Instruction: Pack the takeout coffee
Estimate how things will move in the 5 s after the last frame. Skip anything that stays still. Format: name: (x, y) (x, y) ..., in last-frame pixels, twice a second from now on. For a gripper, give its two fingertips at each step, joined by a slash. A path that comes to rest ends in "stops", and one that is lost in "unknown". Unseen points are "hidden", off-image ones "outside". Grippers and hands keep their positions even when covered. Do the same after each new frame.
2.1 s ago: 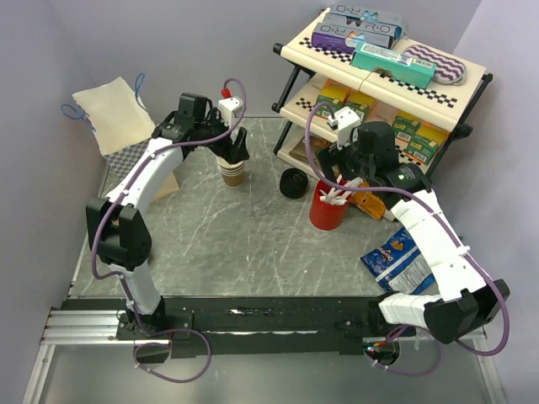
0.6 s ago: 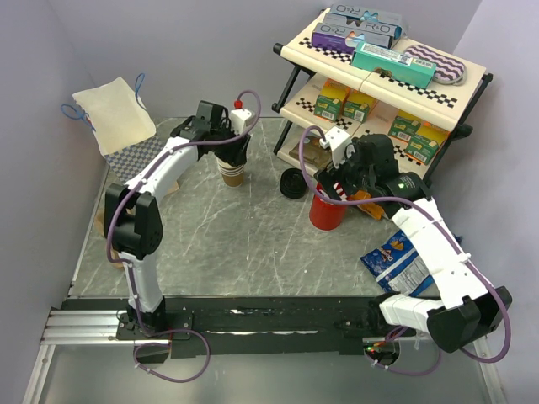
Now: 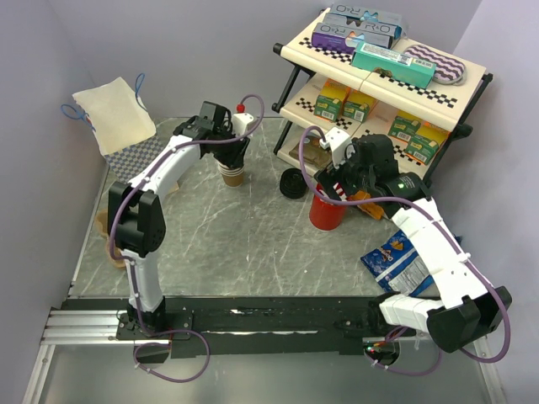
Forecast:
brown paper cup: (231, 166) (230, 165) (227, 165) (224, 149) (215, 158) (207, 155) (205, 155) (200, 153) (200, 148) (202, 133) (225, 195)
stack of brown paper cups: (232, 171) (231, 170) (228, 171) (226, 155) (217, 167) (210, 167) (209, 167) (206, 166) stops
robot's left gripper: (236, 161)/(243, 166) (239, 162)/(241, 165) (237, 163)/(237, 163) (234, 146)/(234, 146) (224, 150)/(224, 150) (218, 149)/(218, 149) (221, 149)/(221, 149) (204, 148)/(204, 148) (208, 148)/(208, 148) (209, 129)/(209, 129) (229, 193)/(229, 193)
robot's right gripper: (325, 189)/(348, 168) (326, 190)/(349, 169) (326, 190)/(349, 169) (325, 191)/(347, 169) (323, 191)/(345, 170) (297, 169)/(320, 153) (289, 170)/(311, 156) (235, 156)/(257, 153) (223, 148)/(241, 153) (227, 153)/(245, 157) (275, 149)/(295, 137)

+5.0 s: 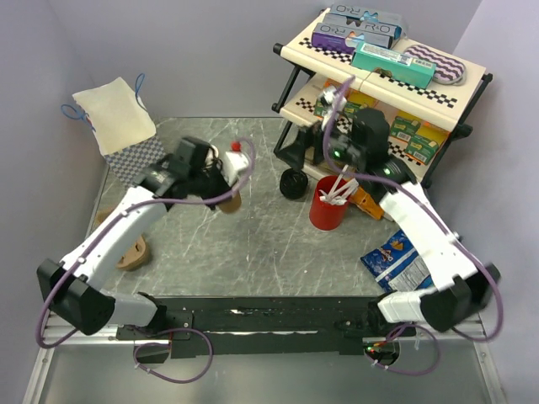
brown paper cup: (226, 198) (248, 219) (249, 222) stops
robot's left gripper: (231, 198)/(231, 198) (255, 223)/(255, 223) (255, 228)/(255, 228) (252, 222)/(258, 235) (210, 188)/(227, 200) (192, 186)/(212, 193) stops
robot's right gripper: (277, 152)/(297, 138) (296, 180)/(318, 159) (301, 180)/(323, 158) (298, 171)/(319, 151) (270, 163)/(281, 150) (273, 187)/(281, 178) (277, 190)/(285, 181) (279, 192)/(286, 184) (280, 190)/(285, 183) stops

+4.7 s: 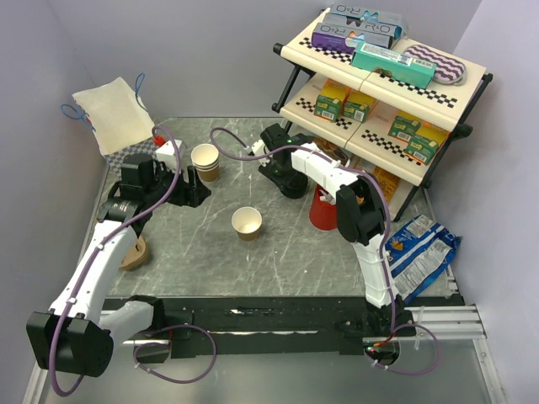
black cup lid: (293, 181) (291, 180) (291, 179) (291, 179) (291, 179) (291, 179) (291, 179) (290, 177) (287, 172) (286, 169) (275, 176)
robot's left gripper: (191, 187)/(210, 191) (191, 187)/(209, 192) (192, 189)/(210, 193) (192, 189)/(210, 194) (191, 191)/(210, 196) (191, 191)/(210, 196) (190, 190)/(209, 195) (190, 191)/(209, 195) (190, 191)/(209, 195) (191, 190)/(210, 196) (212, 179)/(225, 203)
robot's right gripper: (282, 189)/(286, 183) (283, 187)/(285, 185) (285, 181)/(285, 181) (281, 179)/(287, 172) (276, 180)/(284, 173) (277, 185)/(284, 178) (278, 182)/(282, 178) (278, 183)/(282, 179) (280, 182)/(280, 181) (278, 179)/(278, 179) (266, 177)/(266, 177)

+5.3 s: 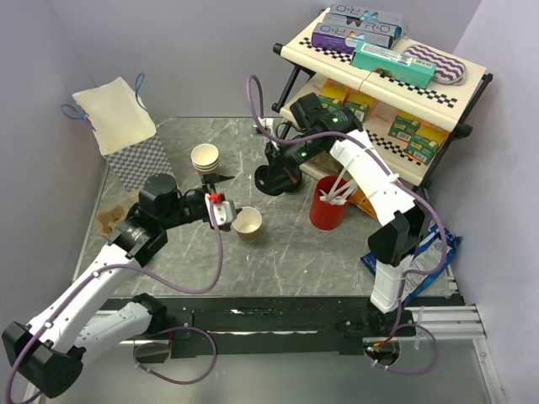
black cup lid: (269, 180) (268, 183) (267, 184) (266, 185) (253, 186) (248, 205) (245, 211) (243, 212) (242, 214) (243, 216) (247, 219)
robot's left gripper: (234, 178)/(242, 208) (254, 178)/(256, 206) (262, 182)/(260, 202) (263, 186)/(262, 194) (252, 186)/(255, 195) (241, 206)/(245, 210) (238, 213)/(241, 213) (235, 214)/(238, 212) (232, 216)/(237, 214) (227, 215)/(235, 213) (231, 215)/(240, 213)
robot's right gripper: (265, 190)/(265, 190) (264, 194)/(264, 194) (263, 193)/(263, 193) (262, 194)/(263, 192) (278, 179)/(287, 155) (262, 192)/(274, 175) (256, 201)/(267, 187) (254, 206)/(266, 194) (248, 211)/(261, 200) stops

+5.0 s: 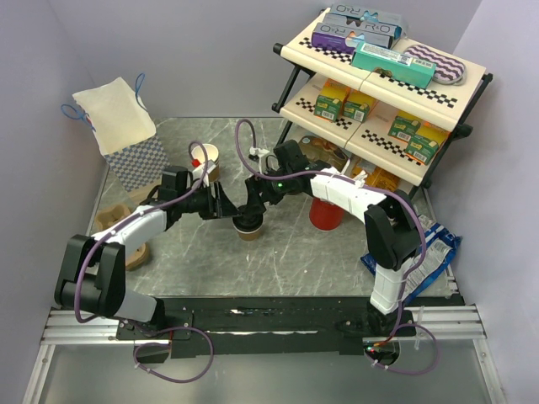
brown paper cup: (248, 225) (248, 225) (248, 225) (248, 225) (248, 226) (250, 226) (251, 226) (250, 226) (250, 225) (250, 224) (250, 214)
robot's left gripper: (232, 215)/(240, 214) (229, 214)/(239, 213) (229, 218)/(238, 216) (231, 218)/(239, 217) (233, 219)/(239, 219) (237, 219)/(241, 218) (234, 219)/(244, 219) (224, 198)/(239, 204) (184, 187)/(207, 192) (169, 183)/(193, 185) (164, 187)/(189, 188)
robot's right gripper: (245, 213)/(259, 202) (246, 215)/(260, 205) (245, 220)/(257, 210) (247, 225)/(258, 217) (248, 224)/(257, 218) (249, 223)/(257, 216) (252, 223)/(263, 211) (258, 214)/(267, 197) (261, 229)/(259, 201) (253, 233)/(250, 205) (242, 210)/(246, 183)

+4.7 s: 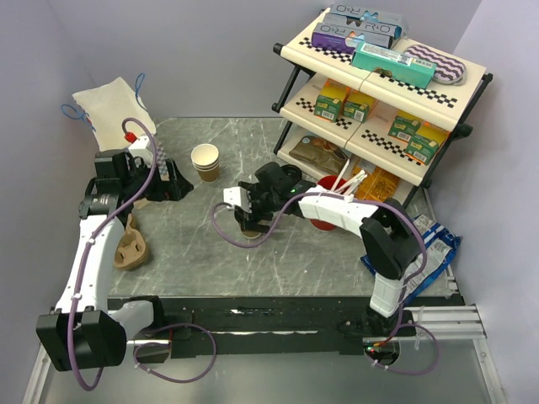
brown paper cup: (250, 224) (249, 210) (248, 196) (248, 181) stops
black cup lid: (249, 218) (248, 204) (248, 190) (247, 176) stops
checkered paper bag with blue handles: (126, 141) (126, 141) (126, 141) (126, 141) (126, 141) (126, 141) (128, 132) stops
robot's left gripper: (168, 184)/(192, 186) (163, 187)/(188, 188) (163, 186)/(188, 187) (164, 181)/(188, 182) (159, 161)/(184, 162) (160, 150)/(185, 149) (178, 131)/(196, 134) (193, 128)/(210, 133) (190, 137)/(205, 140) (192, 144)/(201, 145) (194, 150)/(201, 151)
robot's right gripper: (249, 229)/(247, 202) (241, 202)/(246, 176) (240, 186)/(249, 162) (242, 186)/(252, 163) (237, 186)/(249, 162) (235, 180)/(247, 157) (238, 174)/(251, 147) (254, 181)/(268, 152) (263, 194)/(275, 165) stops

